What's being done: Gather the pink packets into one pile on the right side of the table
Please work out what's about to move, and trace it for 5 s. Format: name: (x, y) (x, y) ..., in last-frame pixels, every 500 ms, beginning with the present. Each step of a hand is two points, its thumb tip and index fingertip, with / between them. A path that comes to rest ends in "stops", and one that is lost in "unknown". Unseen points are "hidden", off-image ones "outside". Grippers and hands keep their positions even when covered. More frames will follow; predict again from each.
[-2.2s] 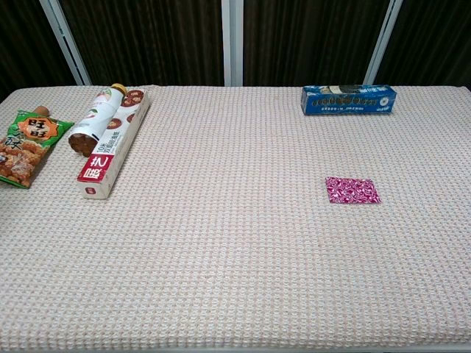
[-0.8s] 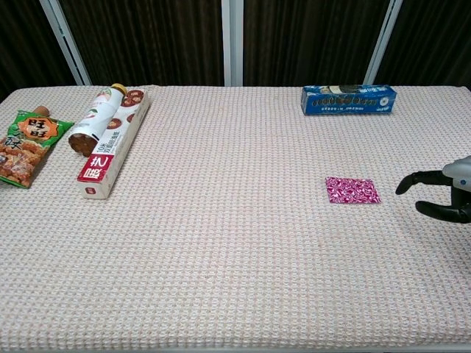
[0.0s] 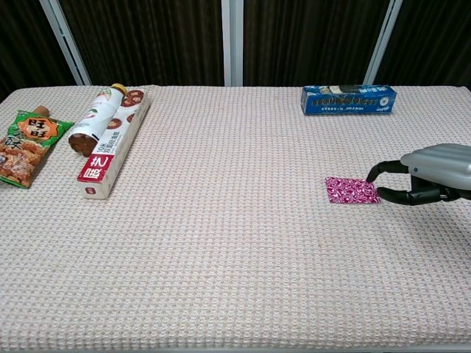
pink patterned packet: (352, 190) (352, 190) (358, 190) (379, 190) (403, 190) (418, 193) stops
pink patterned packet: (352, 190) (352, 190) (354, 190) (357, 190) (357, 190) (357, 190) (357, 190) (357, 190) (357, 190) (353, 184) (348, 172)
grey and black robot hand: (378, 191)/(369, 180) (358, 196)/(351, 186) (360, 200)/(354, 190) (382, 200)/(375, 191) (406, 201)/(400, 192) (421, 202)/(415, 194) (412, 190)/(405, 183) (391, 194)/(385, 186) (367, 203)/(363, 195) (361, 196)/(357, 189) (352, 182)/(351, 177)

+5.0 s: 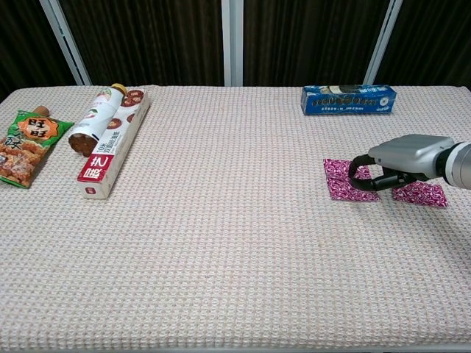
pink patterned packet: (352, 188) (355, 198) (355, 198) (355, 198) (355, 198) (355, 198) (355, 198) (355, 198) (355, 197) (355, 196) (358, 191)
grey and black robot hand: (351, 181)/(351, 176) (341, 170)/(347, 167) (347, 162)/(354, 160) (380, 206)/(385, 180) (367, 203)/(377, 179) (358, 204)/(368, 181) (354, 208)/(364, 183) (352, 210)/(362, 185) (357, 213)/(361, 185) (362, 215)/(361, 184) (368, 207)/(364, 178)

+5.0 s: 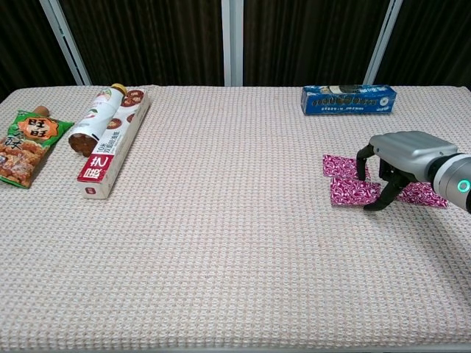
pink patterned packet: (355, 192) (400, 175) (424, 182) (420, 186) (417, 187) (417, 189) stops
grey and black robot hand: (365, 208)/(361, 179) (411, 191)/(406, 162) (434, 197)/(431, 170) (430, 200)/(427, 174) (427, 201)/(425, 176) (428, 204)/(422, 176) (413, 190)/(407, 161) (391, 172)/(387, 144) (360, 175)/(357, 148) (350, 179)/(348, 153) (349, 181)/(346, 156)

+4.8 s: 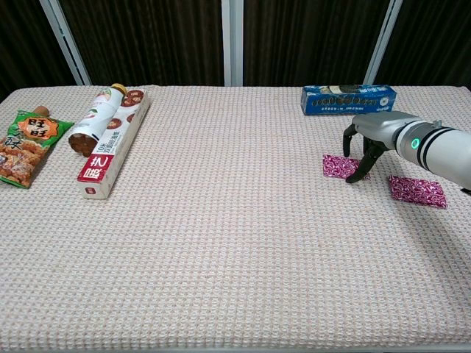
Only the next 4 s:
pink patterned packet: (346, 167) (348, 170) (371, 159) (416, 176) (415, 184) (414, 185) stops
grey and black robot hand: (347, 180)/(347, 155) (352, 184)/(346, 157) (378, 172)/(372, 146) (424, 190)/(420, 162) (420, 197)/(418, 170) (416, 199)/(418, 172) (411, 199)/(415, 172) (400, 177)/(408, 154) outside

